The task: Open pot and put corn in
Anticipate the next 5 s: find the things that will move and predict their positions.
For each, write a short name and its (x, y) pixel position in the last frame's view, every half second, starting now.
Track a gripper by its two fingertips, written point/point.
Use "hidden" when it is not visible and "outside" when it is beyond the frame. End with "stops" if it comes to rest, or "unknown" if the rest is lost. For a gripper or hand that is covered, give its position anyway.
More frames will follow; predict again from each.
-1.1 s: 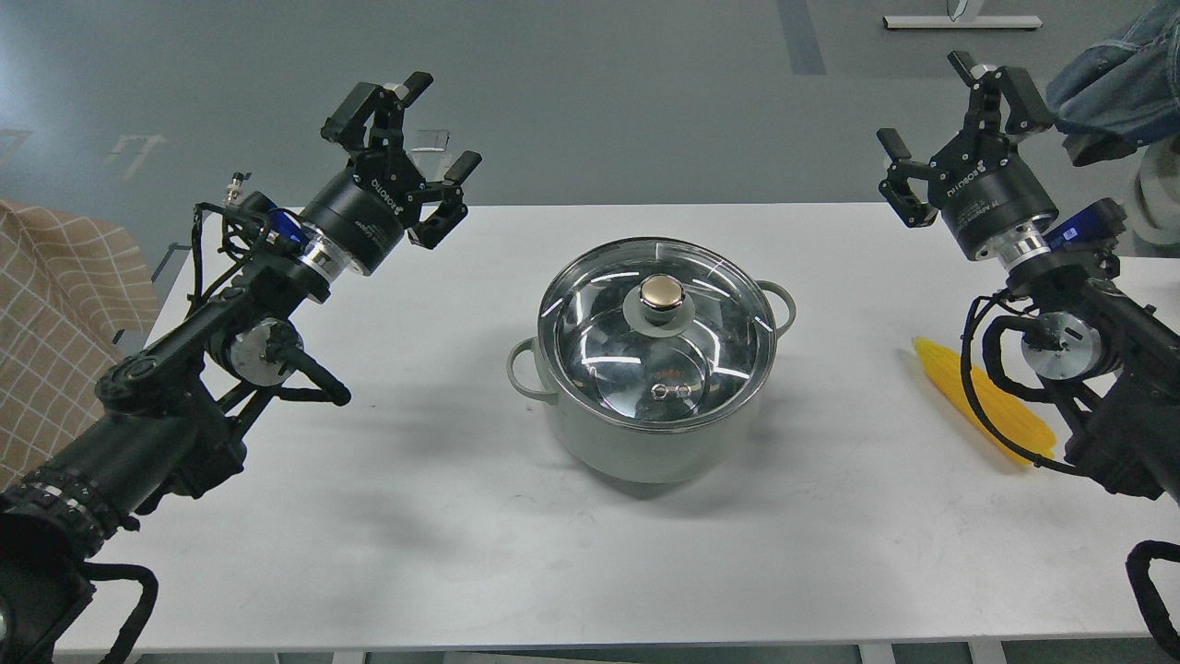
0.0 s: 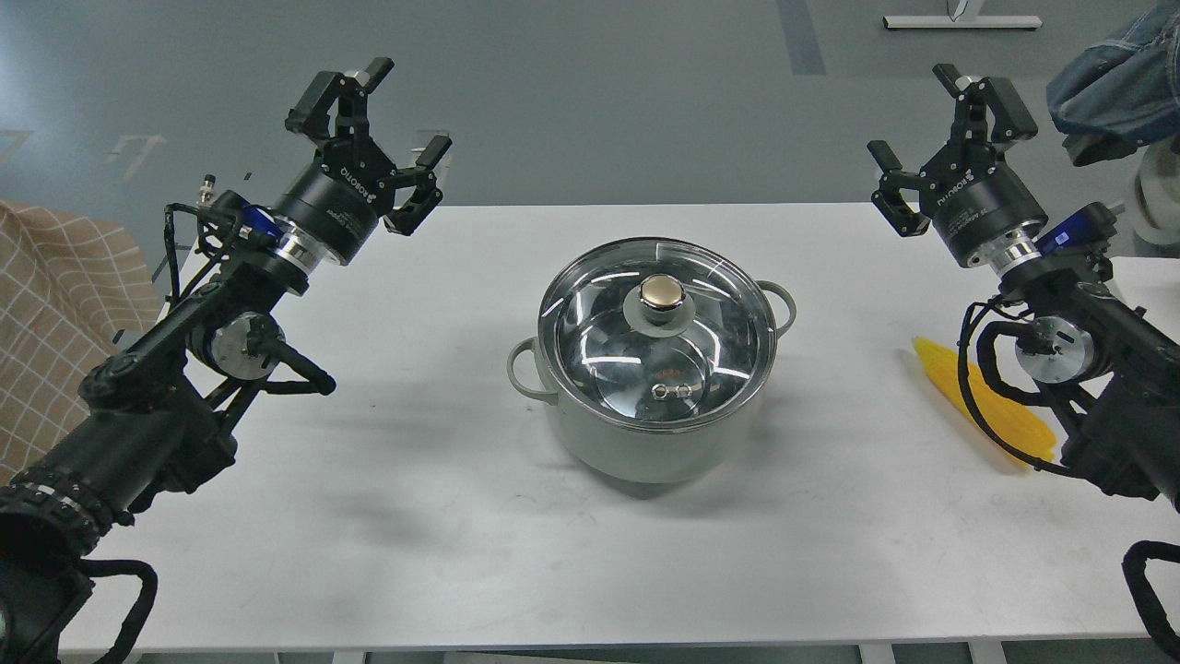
glass pot lid: (656, 330) (656, 330) (656, 330) (656, 330) (656, 330) (656, 330) (656, 330) (657, 314) (622, 250) (411, 296) (326, 345)
robot's left gripper: (384, 65)/(440, 136) (385, 57)/(444, 128) (411, 18)/(460, 97) (650, 98)/(602, 87) (717, 281)/(676, 213) (717, 303)/(676, 242) (694, 318)/(659, 269) (680, 290)/(680, 290) (654, 163)/(654, 163) (401, 242)/(401, 242) (319, 306)/(319, 306)
robot's right gripper: (940, 78)/(878, 147) (938, 68)/(873, 138) (950, 61)/(884, 132) (1001, 67)/(932, 139) (1009, 80)/(940, 151) (1003, 89)/(935, 159) (1000, 98)/(933, 167) (998, 98)/(931, 167) (999, 99)/(932, 168) (994, 104)/(928, 173) (991, 112)/(926, 181)

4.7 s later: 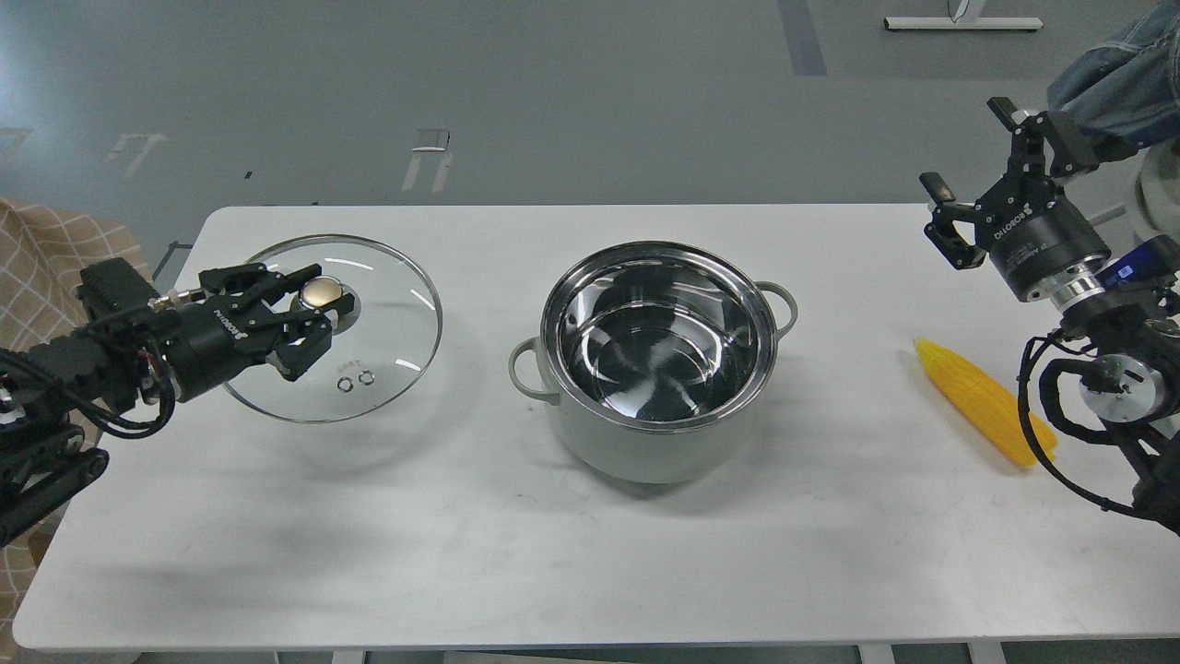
glass pot lid: (332, 326) (320, 363) (314, 380) (312, 385) stops
yellow corn cob: (985, 402) (985, 402) (985, 402) (985, 402) (985, 402) (985, 402) (987, 403) (975, 396) (849, 353) (722, 309) (661, 317)
robot's left gripper: (341, 286)/(341, 286) (315, 327)/(315, 327) (326, 350)/(300, 339) (322, 335)/(268, 318) (288, 76)/(276, 123) outside/(338, 55) outside/(343, 53) outside/(342, 51) stops
robot's right gripper: (995, 109)/(929, 178) (993, 113)/(928, 181) (989, 121)/(925, 189) (1003, 115)/(939, 183) (960, 170)/(992, 210) (1012, 340)/(1081, 317) (979, 397)/(1036, 366) (978, 409)/(982, 407) (915, 211)/(919, 208) (661, 261)/(665, 254) (647, 348)/(671, 296)

